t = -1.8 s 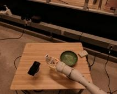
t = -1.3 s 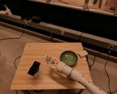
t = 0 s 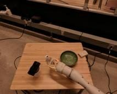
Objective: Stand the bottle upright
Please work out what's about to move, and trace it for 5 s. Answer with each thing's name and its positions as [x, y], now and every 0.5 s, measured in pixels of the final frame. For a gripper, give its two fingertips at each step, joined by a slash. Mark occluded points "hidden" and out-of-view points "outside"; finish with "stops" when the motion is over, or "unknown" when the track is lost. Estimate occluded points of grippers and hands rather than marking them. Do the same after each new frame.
robot's right gripper: [51, 62]/[51, 63] [51, 63]/[51, 63] [52, 64]/[51, 65] [52, 64]/[51, 65] [51, 64]/[51, 65] [51, 64]/[51, 65] [52, 63]/[50, 66] [51, 64]/[51, 65] [51, 64]/[51, 65] stops

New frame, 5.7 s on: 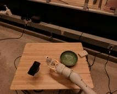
robot's right gripper: [51, 63]/[51, 64] [52, 62]/[50, 65] [52, 62]/[50, 65] [52, 61]/[49, 66] [53, 60]/[49, 67] [53, 60]/[49, 67] [53, 60]/[49, 67] [53, 61]/[49, 67] [53, 61]/[49, 67] [55, 59]/[48, 70] [55, 59]/[48, 70]

